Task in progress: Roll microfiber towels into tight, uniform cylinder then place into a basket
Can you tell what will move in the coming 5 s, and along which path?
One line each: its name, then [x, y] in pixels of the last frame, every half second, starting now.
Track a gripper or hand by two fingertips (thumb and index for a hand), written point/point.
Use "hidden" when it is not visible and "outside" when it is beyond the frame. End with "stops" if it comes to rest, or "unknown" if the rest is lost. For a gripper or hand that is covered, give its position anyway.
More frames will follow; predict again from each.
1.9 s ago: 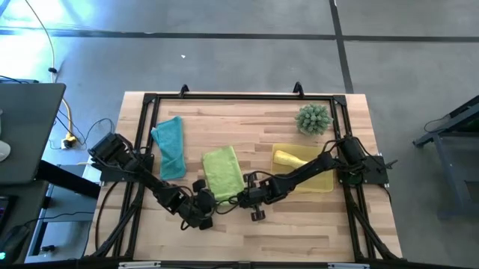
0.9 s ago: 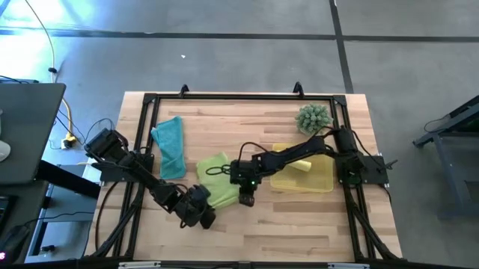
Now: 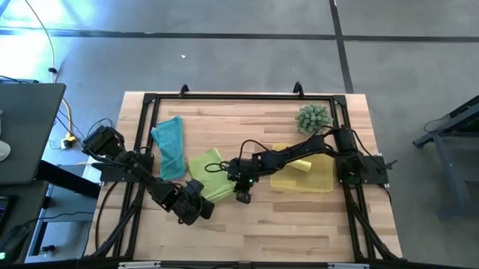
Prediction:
green microfiber towel: [213, 176] [209, 175] [209, 175] [209, 175] [209, 175] [209, 175] [209, 175] [210, 176] [215, 178] [218, 179] [217, 184]
robot's left gripper: [207, 204]/[207, 204] [202, 202]/[202, 202] [202, 202]/[202, 202] [202, 201]/[203, 201] [202, 201]/[203, 201] [203, 202]/[203, 202] [203, 202]/[203, 203] [194, 204]/[195, 208] [208, 202]/[208, 208] [207, 198]/[207, 204] [204, 207]/[205, 208]
robot's right gripper: [234, 190]/[234, 190] [237, 195]/[234, 189] [230, 198]/[227, 193] [230, 193]/[228, 188] [231, 194]/[228, 188] [231, 193]/[229, 186] [232, 190]/[232, 189] [232, 191]/[232, 191] [234, 197]/[234, 197] [235, 200]/[235, 200] [237, 205]/[237, 205]

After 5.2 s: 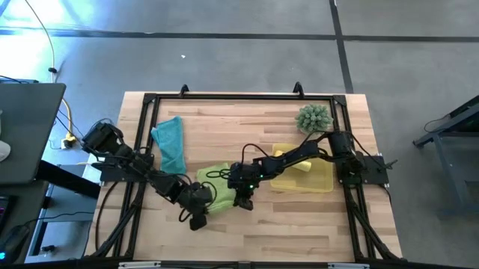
robot's left gripper: [206, 214]/[206, 214] [205, 213]/[205, 214] [205, 203]/[205, 204] stops
robot's right gripper: [237, 207]/[237, 207] [237, 208]/[237, 208] [236, 207]/[236, 207] [242, 206]/[240, 201] [232, 212]/[231, 208] [232, 210]/[228, 200] [231, 212]/[228, 204] [231, 209]/[228, 202] [230, 200]/[228, 192] [235, 194]/[233, 187] [232, 206]/[230, 199]

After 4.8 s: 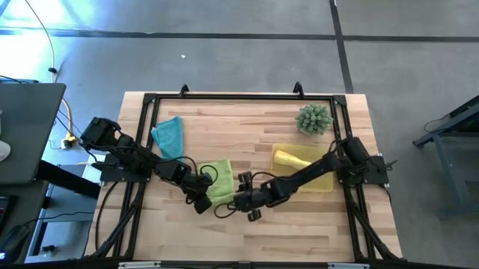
green microfiber towel: [216, 183] [216, 183] [216, 183] [216, 184] [218, 184] [222, 188] [224, 191] stops
robot's left gripper: [205, 202]/[206, 202] [206, 202]/[207, 202] [207, 202]/[207, 202] [209, 206]/[209, 207] [205, 202]/[206, 205] [206, 202]/[205, 206] [211, 209]/[209, 216] [216, 199]/[214, 208] [215, 204]/[213, 213] [213, 204]/[212, 212] [214, 198]/[213, 205]
robot's right gripper: [237, 199]/[236, 192] [231, 203]/[229, 196] [230, 199]/[228, 193] [233, 196]/[232, 192] [237, 198]/[237, 198] [241, 206]/[241, 206] stops

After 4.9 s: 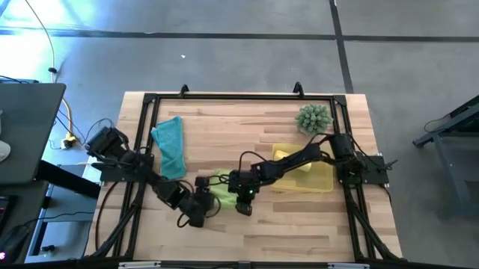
robot's left gripper: [215, 197]/[214, 206] [211, 205]/[211, 207] [212, 206]/[212, 207] [213, 205]/[213, 206] [213, 210]/[214, 212] [205, 201]/[205, 205] [210, 207]/[209, 212] [217, 201]/[217, 209] [218, 199]/[218, 207] [217, 208]/[217, 209] [218, 208]/[218, 208]
robot's right gripper: [239, 209]/[239, 208] [242, 204]/[241, 199] [243, 207]/[241, 202] [242, 206]/[239, 198] [239, 199]/[238, 196] [240, 204]/[240, 204] [243, 205]/[243, 205] [243, 202]/[243, 202] [243, 202]/[243, 202] [244, 197]/[243, 193] [245, 208]/[243, 203]

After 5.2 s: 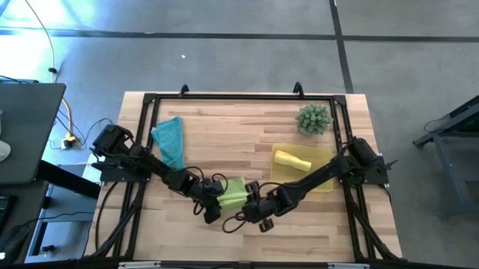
hand on the left: outside outside outside outside outside [421, 194]/[415, 202] [399, 145]/[393, 150] [377, 80]/[373, 84] [394, 44]/[390, 47] [400, 16]/[396, 20] outside
robot's left gripper: [218, 208]/[218, 208] [219, 208]/[219, 208] [219, 209]/[219, 211] [211, 202]/[211, 206] [216, 210]/[215, 216] [218, 205]/[217, 212] [221, 201]/[219, 208] [221, 195]/[221, 202] [220, 205]/[221, 208] [221, 209]/[222, 212] [221, 213]/[222, 216]
robot's right gripper: [248, 211]/[245, 204] [246, 207]/[243, 198] [245, 199]/[244, 194] [247, 204]/[247, 204] [246, 204]/[246, 204] [245, 204]/[245, 204] [245, 204]/[245, 204] [245, 204]/[245, 204] [247, 204]/[245, 199] [247, 210]/[246, 205] [247, 208]/[245, 199]

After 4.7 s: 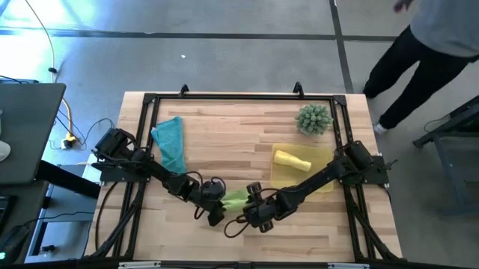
hand on the left: [400, 6]/[396, 11] outside outside outside outside outside outside outside [409, 14]/[404, 19] [421, 10]/[418, 14] outside
robot's left gripper: [221, 209]/[222, 212] [221, 213]/[222, 216] [222, 211]/[222, 214] [222, 211]/[223, 214] [222, 211]/[223, 214] [222, 213]/[223, 215] [218, 211]/[218, 214] [216, 215]/[215, 219] [223, 210]/[222, 217] stops

